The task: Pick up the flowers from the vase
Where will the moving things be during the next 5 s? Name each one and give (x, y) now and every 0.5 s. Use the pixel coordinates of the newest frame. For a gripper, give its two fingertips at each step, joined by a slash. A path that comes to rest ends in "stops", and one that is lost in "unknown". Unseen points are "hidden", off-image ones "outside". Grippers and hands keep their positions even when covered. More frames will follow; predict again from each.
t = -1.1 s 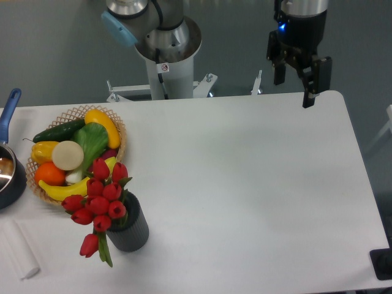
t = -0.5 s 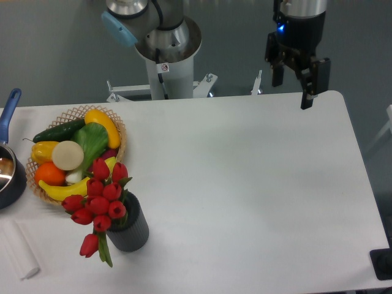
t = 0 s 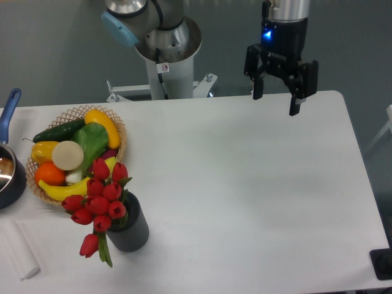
gripper: (291, 114)/(257, 100) (265, 126)/(227, 112) (214, 148)/(179, 128) (183, 169)/(152, 145) (164, 188)/(136, 161) (149, 196)/(123, 168) (141, 213)/(116, 183) (135, 214)/(110, 184) (128, 216)/(103, 186) (124, 216)/(102, 190) (116, 213)/(105, 200)

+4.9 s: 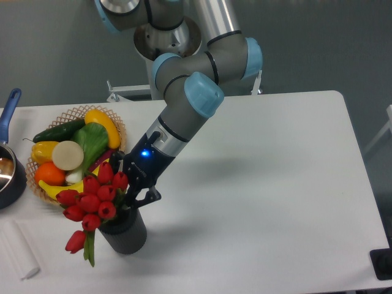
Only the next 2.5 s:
red tulip bouquet: (94, 205) (94, 206) (93, 204) (105, 185) (130, 162) (168, 145)
gripper: (117, 213)/(105, 199) (117, 212)/(106, 199) (117, 211)/(103, 198) (122, 194)/(107, 180) (144, 172)/(126, 156) (176, 159)/(157, 143)

